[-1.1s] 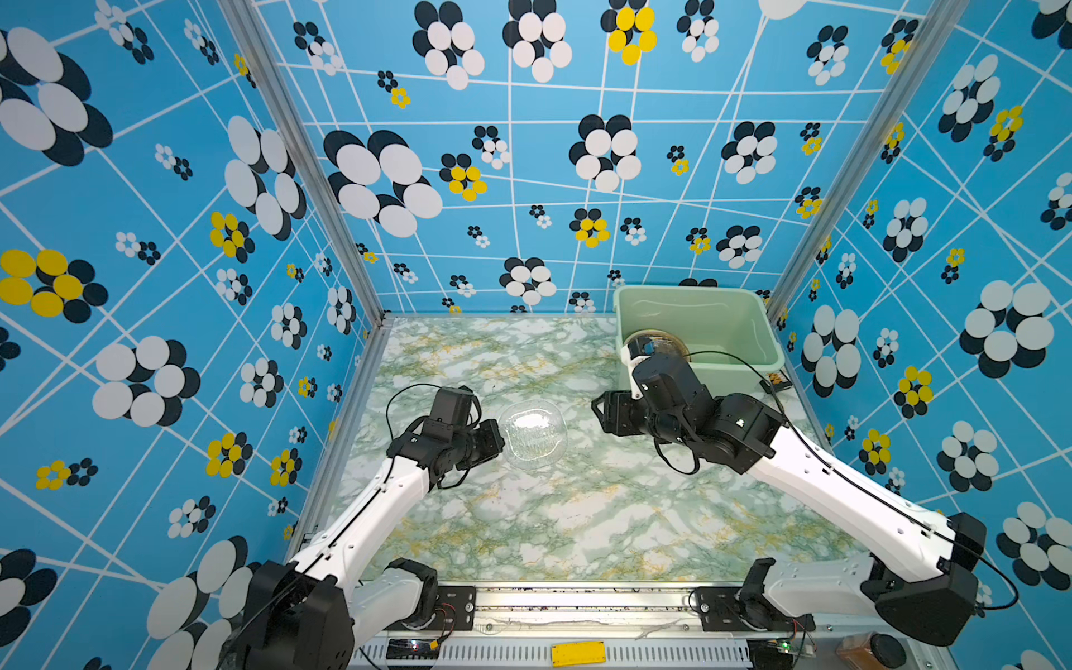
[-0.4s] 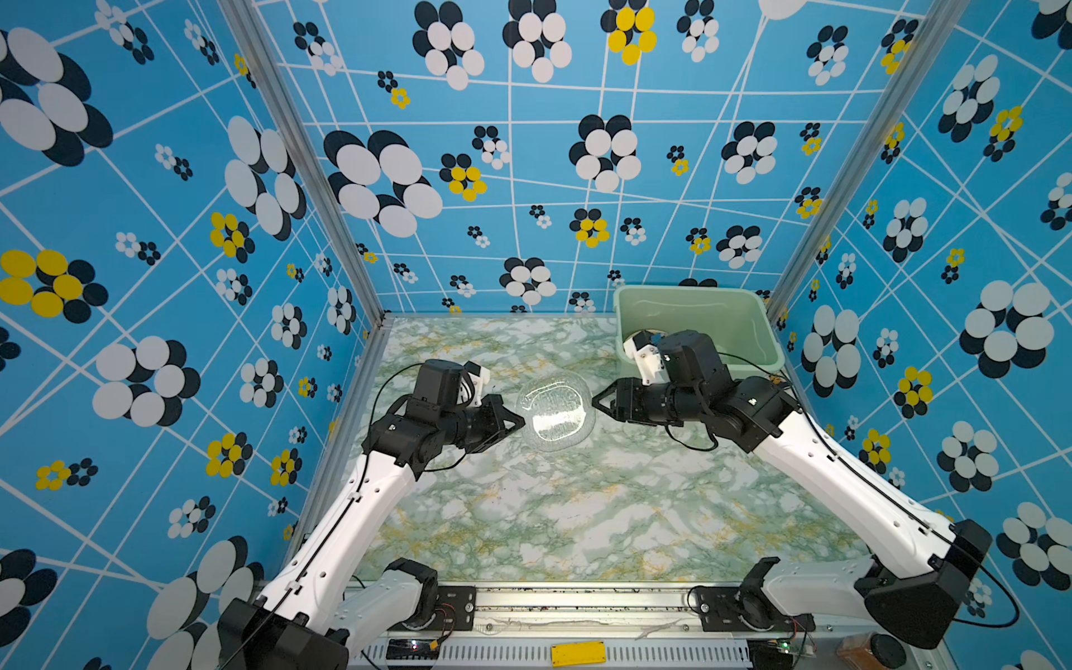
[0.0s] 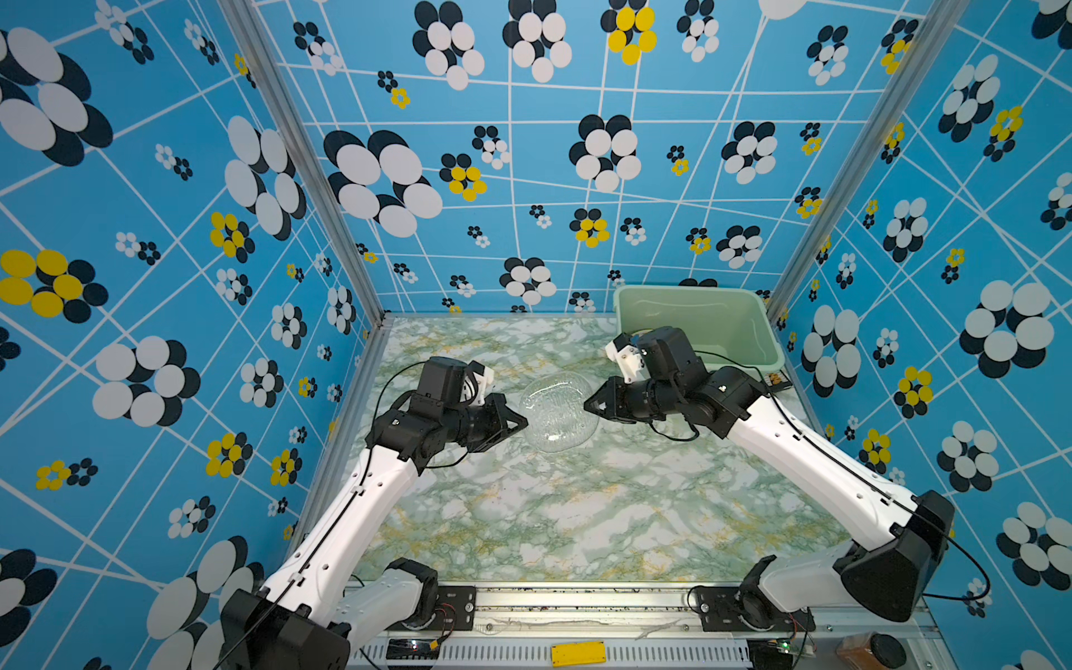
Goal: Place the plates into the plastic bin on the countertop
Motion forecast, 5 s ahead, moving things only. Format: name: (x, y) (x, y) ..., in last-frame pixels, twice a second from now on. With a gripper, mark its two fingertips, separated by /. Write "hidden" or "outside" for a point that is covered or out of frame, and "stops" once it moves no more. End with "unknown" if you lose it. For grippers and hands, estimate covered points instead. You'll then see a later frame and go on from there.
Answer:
clear glass plate: (558, 414) (565, 407) (618, 333) (665, 320) (680, 322) (673, 333) (667, 342) (660, 346) stops
robot's left gripper: (527, 422)/(527, 421) (523, 419)/(534, 411) (489, 392)/(519, 386) (508, 372)/(544, 372) (555, 366)/(591, 376) (561, 362)/(597, 371) (564, 359)/(600, 369) (564, 361)/(600, 370) (564, 362)/(599, 371) (541, 349)/(581, 360) (453, 375)/(502, 381)
robot's right gripper: (585, 406)/(591, 407) (592, 400)/(593, 400) (650, 337)/(652, 337) (699, 326)/(700, 326) (709, 326)/(711, 326) (704, 343)/(705, 343) (694, 347)/(696, 347) (685, 352)/(688, 353) (677, 358)/(692, 361) (677, 322)/(715, 328) (710, 330)/(755, 338)

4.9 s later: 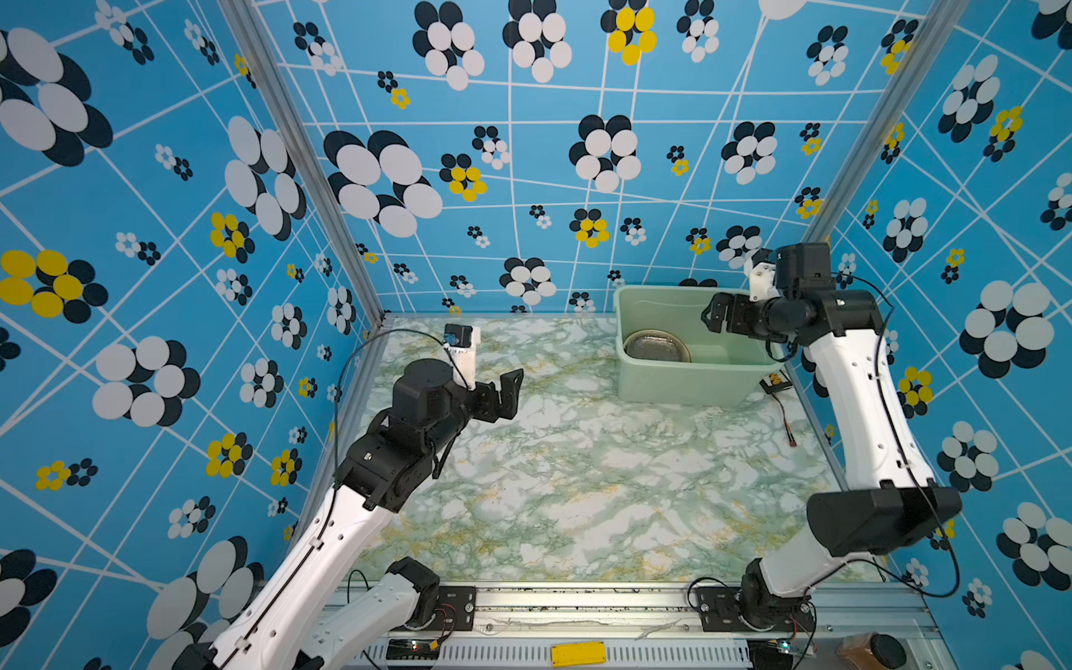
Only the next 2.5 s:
robot's left gripper: (474, 364)/(522, 373) (395, 426)/(444, 415) (401, 427)/(445, 420) (416, 408)/(456, 404) (426, 404)/(465, 404) (426, 399)/(465, 400)
robot's right gripper: (704, 317)/(748, 325) (716, 395)/(763, 405) (721, 423)/(766, 433) (713, 418)/(757, 427) (697, 409)/(739, 413) (701, 400)/(742, 405)

